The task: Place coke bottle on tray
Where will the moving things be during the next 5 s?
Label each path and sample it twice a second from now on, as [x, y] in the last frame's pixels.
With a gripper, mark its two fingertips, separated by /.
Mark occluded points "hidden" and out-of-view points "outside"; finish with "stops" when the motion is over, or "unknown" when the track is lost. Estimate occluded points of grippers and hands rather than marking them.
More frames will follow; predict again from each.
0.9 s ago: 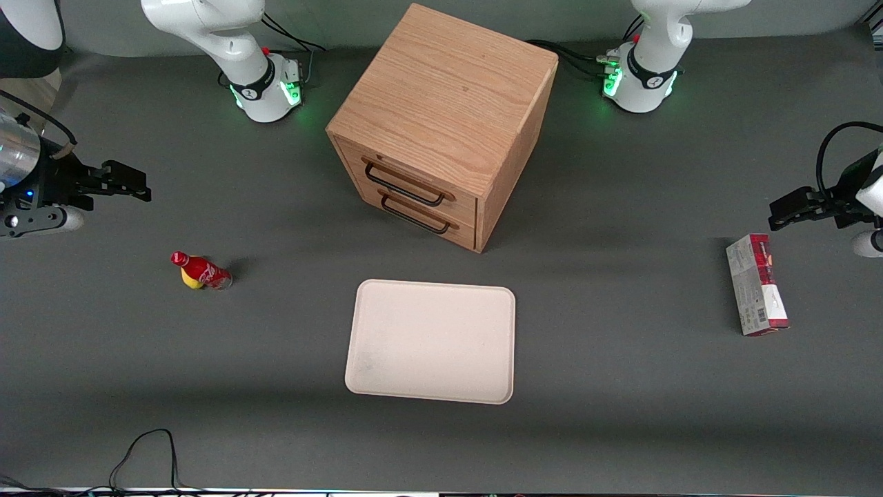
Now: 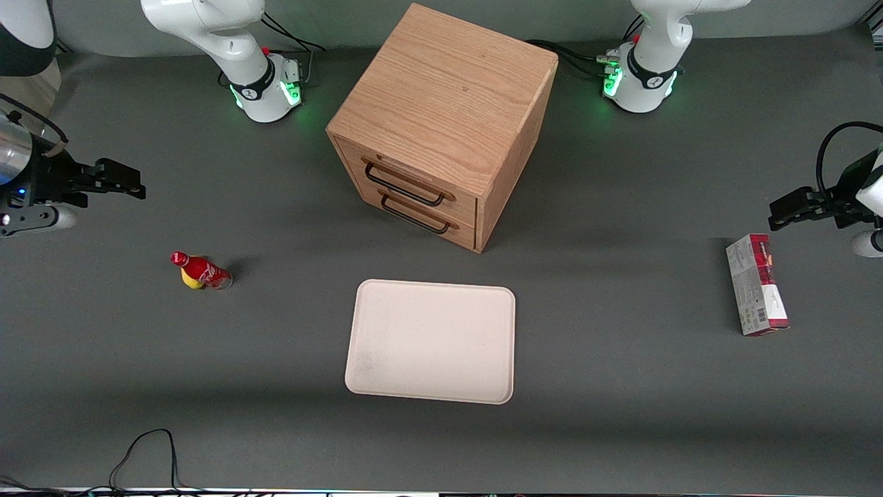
red coke bottle: [204, 272] [204, 272] [204, 272] [204, 272] [204, 272] [204, 272] [204, 272] [204, 272] [183, 262] [132, 226] [162, 240]
gripper: [88, 202]/[141, 194] [19, 215]/[75, 206] [43, 217]/[96, 207] [97, 252]/[142, 244] [146, 266]/[186, 258] [167, 266]/[206, 258] [169, 266]/[203, 259] [180, 264]/[193, 262] [163, 257]/[177, 255] [92, 217]/[109, 214] [98, 227]/[117, 226]

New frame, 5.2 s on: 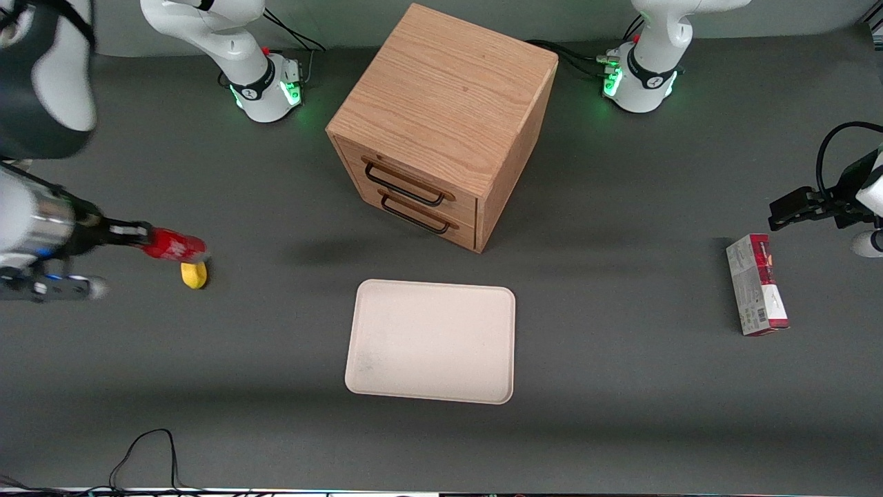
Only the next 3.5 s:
red coke bottle: [171, 244] [307, 305] [362, 341] [364, 352] stops
gripper: [134, 239]/[152, 239] [303, 302]/[317, 307] [343, 329]/[355, 335] [351, 348]/[363, 353] [344, 346]/[368, 357] [330, 339]/[368, 357] [222, 295]/[268, 302] [123, 209]/[172, 206]

